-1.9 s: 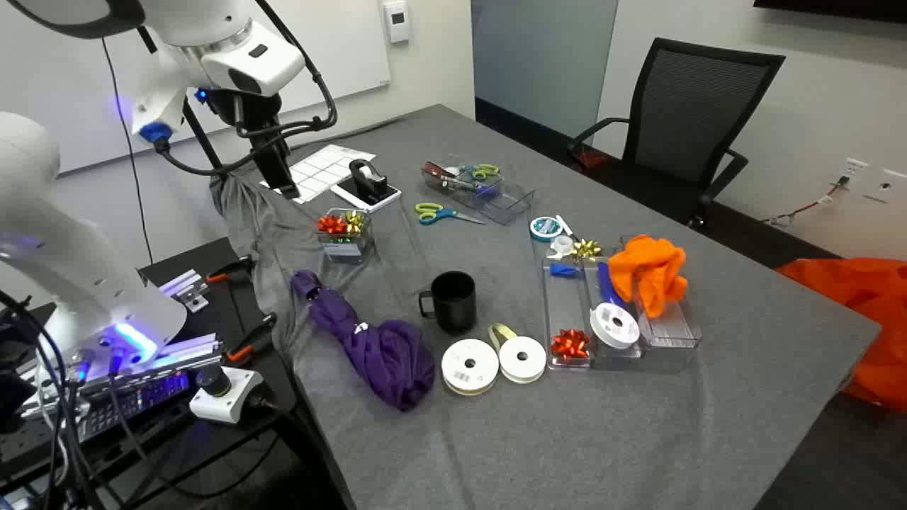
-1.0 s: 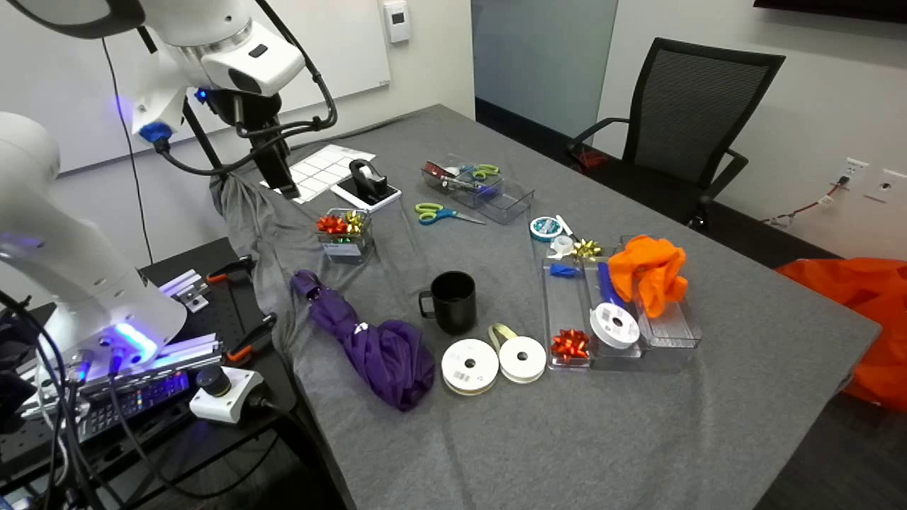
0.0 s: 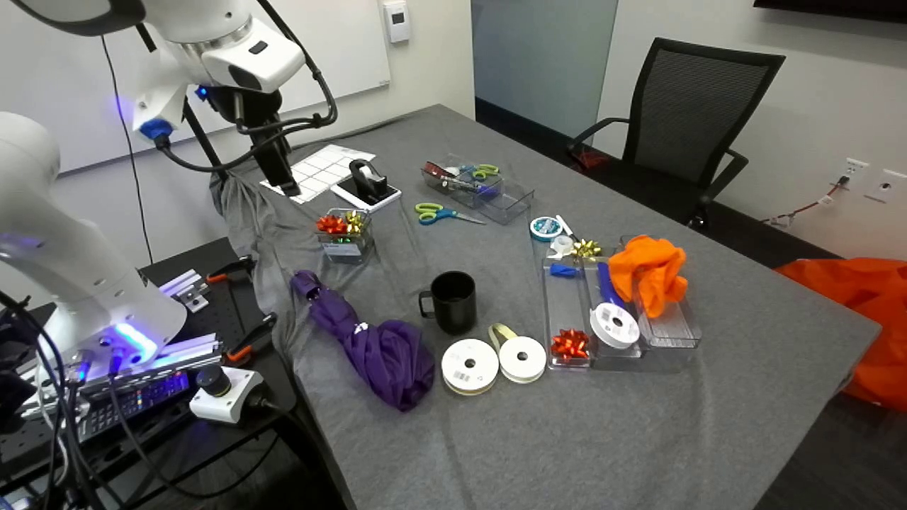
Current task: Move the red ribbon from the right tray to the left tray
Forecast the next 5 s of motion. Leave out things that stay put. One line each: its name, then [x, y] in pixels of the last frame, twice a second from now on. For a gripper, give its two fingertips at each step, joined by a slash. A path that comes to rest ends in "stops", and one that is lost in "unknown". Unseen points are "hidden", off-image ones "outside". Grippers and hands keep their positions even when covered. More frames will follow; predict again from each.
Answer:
gripper: [295, 192]/[286, 155] [338, 166]/[330, 131] [409, 150]/[399, 122] [409, 147]/[399, 119] [421, 139]/[415, 105] [484, 163]/[483, 123] [521, 232]/[521, 194] [535, 240]/[534, 203] [532, 262]/[531, 226] [540, 299]/[541, 263] [559, 324]/[562, 287]

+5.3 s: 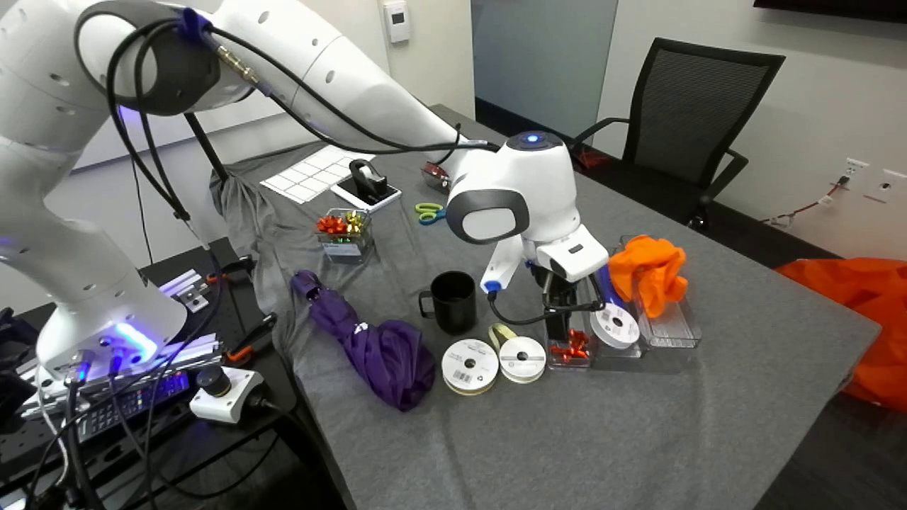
red gift bow: [570, 344] [570, 345] [571, 345] [571, 347] [571, 341] [566, 316] [540, 295] [533, 279] [526, 279] [494, 265] [451, 234]
gripper: [565, 344]/[570, 308] [571, 350]/[578, 315] [577, 346]/[580, 326] [582, 350]/[583, 347] [584, 344]/[584, 344] [583, 312]/[583, 311] [550, 296]/[550, 295] [546, 279]/[547, 279] [540, 282]/[540, 282] [511, 265]/[511, 264] [459, 231]/[459, 230]

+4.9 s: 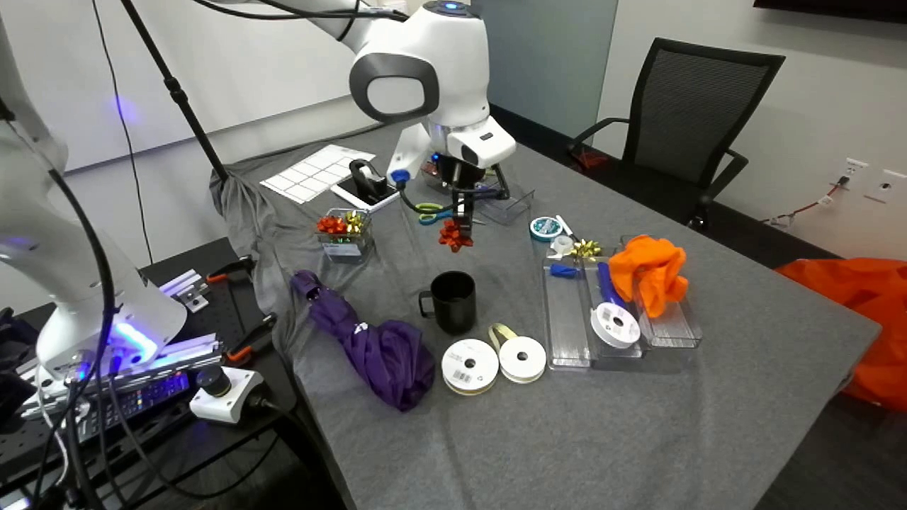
red gift bow: [455, 235] [423, 227] [391, 218] [371, 209] [346, 195] [330, 204] [328, 210] stops
gripper: [468, 235]/[468, 234] [409, 216]/[409, 216] [401, 215]/[401, 215] [382, 206]/[382, 205] [356, 195]/[356, 194] [335, 202]/[335, 201] [335, 201]/[334, 201] [345, 208]/[345, 207] [349, 220]/[348, 215] [348, 230]/[344, 207] [343, 222]/[336, 189]

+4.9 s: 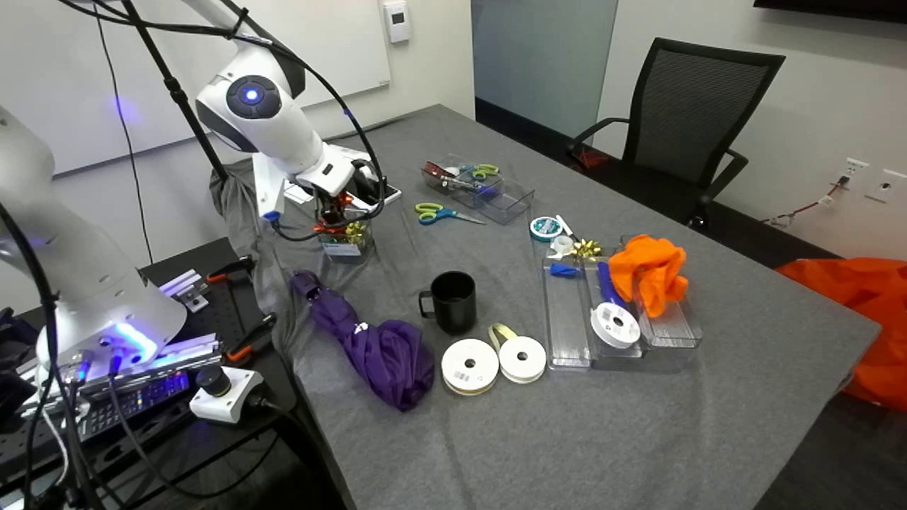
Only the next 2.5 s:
gripper: [345, 225]/[338, 192] [341, 230]/[333, 199] [342, 246]/[336, 217] [361, 243]/[356, 215] [386, 243]/[382, 215] [391, 249]/[386, 223]

